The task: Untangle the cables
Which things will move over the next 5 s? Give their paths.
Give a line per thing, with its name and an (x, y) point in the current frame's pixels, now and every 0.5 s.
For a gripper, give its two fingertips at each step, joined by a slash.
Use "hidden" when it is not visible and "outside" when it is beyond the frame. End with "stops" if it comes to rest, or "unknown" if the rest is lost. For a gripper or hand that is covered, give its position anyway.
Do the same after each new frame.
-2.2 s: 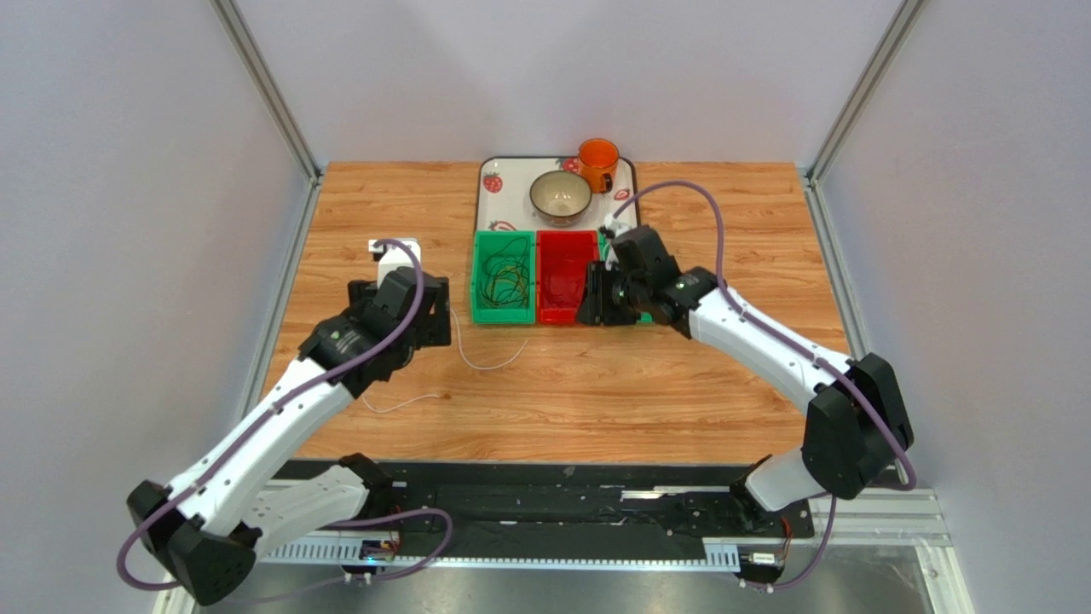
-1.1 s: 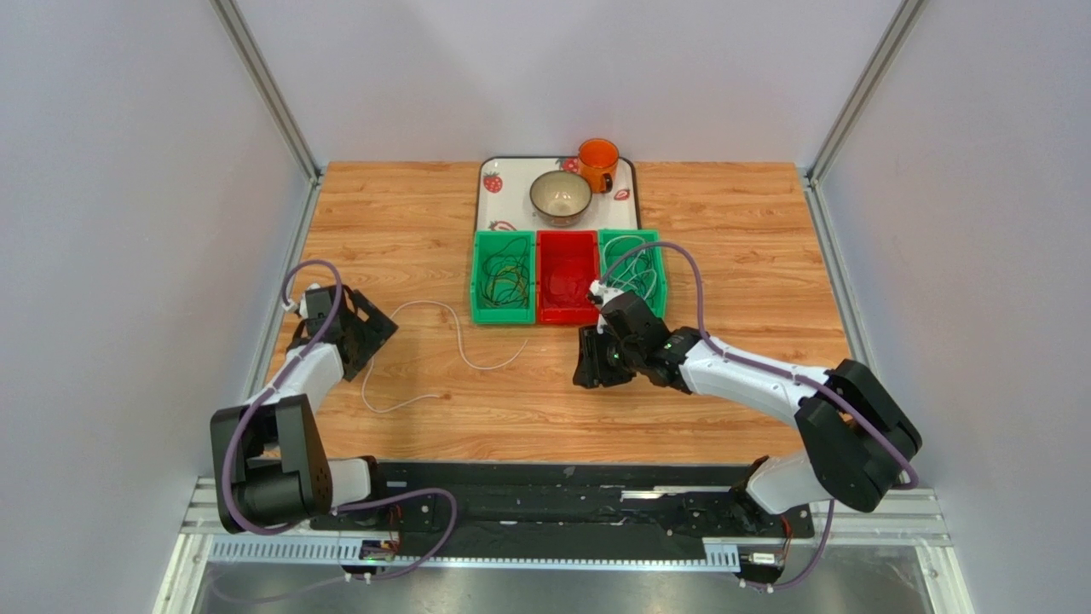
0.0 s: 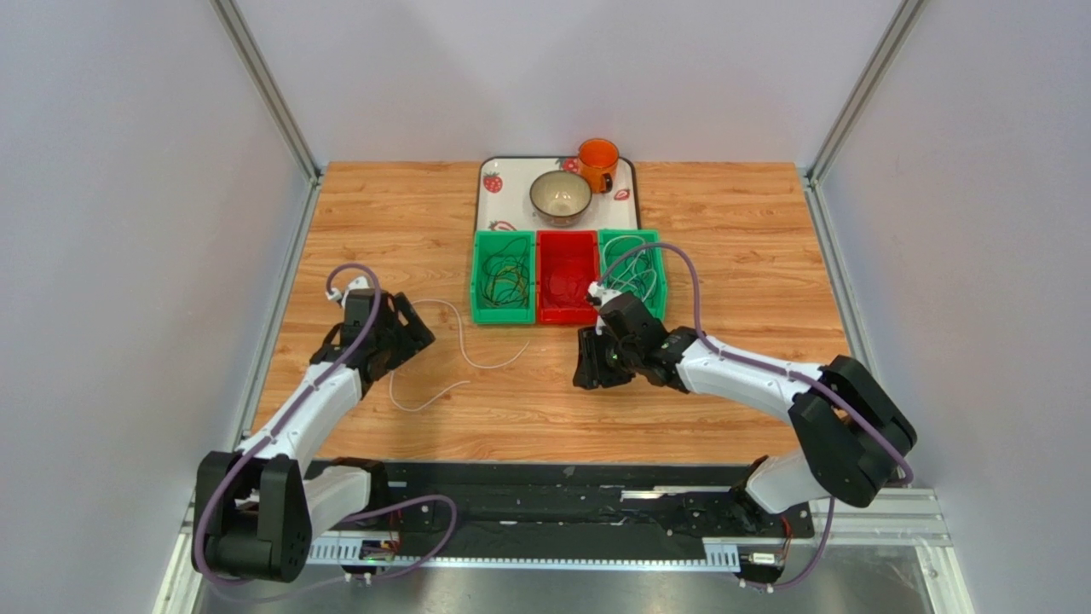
thin white cable: (447, 355) (447, 355) (448, 354) (457, 353) (472, 354) (481, 355) (488, 355) (494, 346) (485, 354) (471, 340) (471, 274)
robot's left gripper: (397, 357)/(429, 334) (371, 357)/(406, 331) (388, 360)/(419, 333) (416, 362)/(448, 339) (434, 350)/(471, 333) (443, 340)/(482, 329) (451, 343)/(471, 338) (463, 340)/(469, 339) (465, 342)/(465, 342) (444, 321)/(444, 321) (448, 260)/(448, 260)

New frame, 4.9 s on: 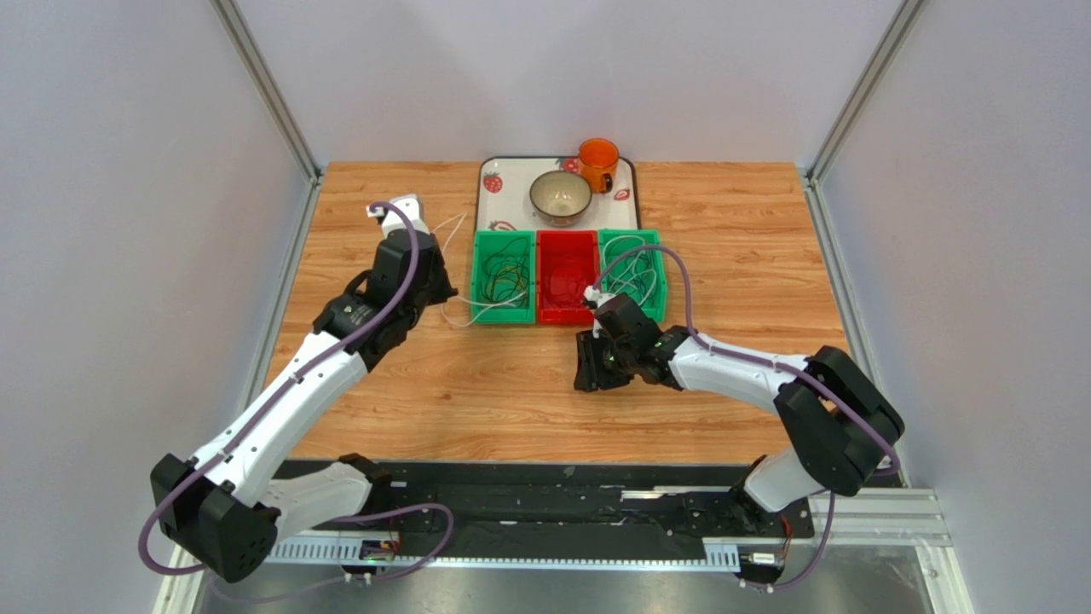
thin white cable: (467, 283) (489, 252) (510, 259) (543, 277) (553, 297) (548, 304) (518, 294) (509, 278) (497, 273) (493, 271) (500, 278)
robot's left gripper: (444, 272)/(444, 272) (458, 223)/(458, 223) (475, 244)/(475, 244) (492, 258)/(492, 258) (510, 295)/(510, 295) (516, 296)/(516, 296) (500, 286)/(500, 286) (490, 251)/(490, 251) (467, 248)/(467, 248) (461, 246)/(461, 246) (494, 250)/(494, 250)

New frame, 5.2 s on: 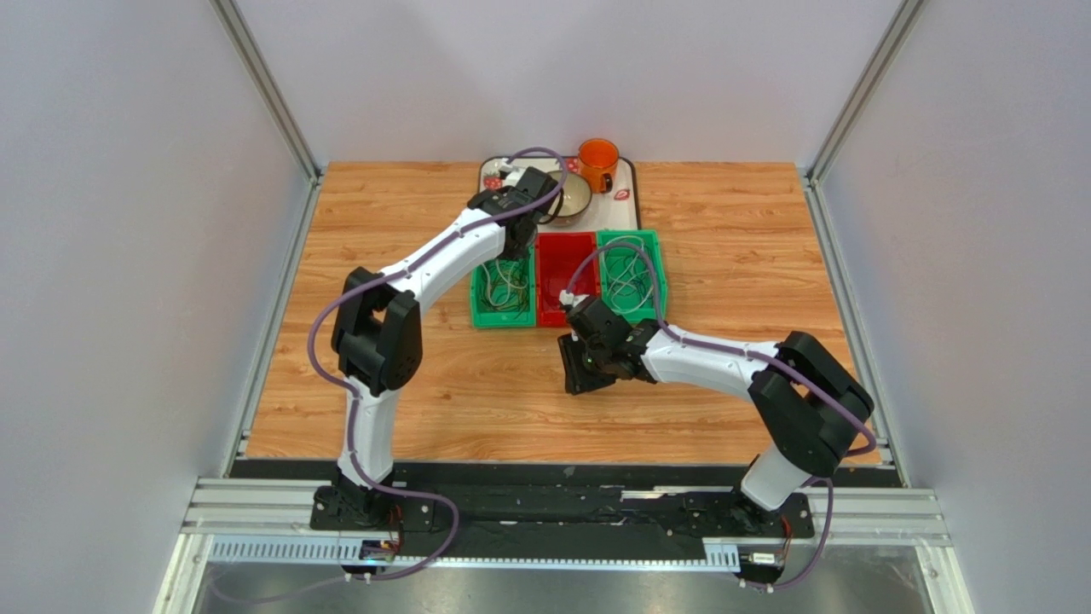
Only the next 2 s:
robot's left gripper: (498, 253)/(498, 253) (486, 281)/(505, 284) (497, 259)/(520, 260) (444, 275)/(493, 277) (404, 318)/(455, 315)

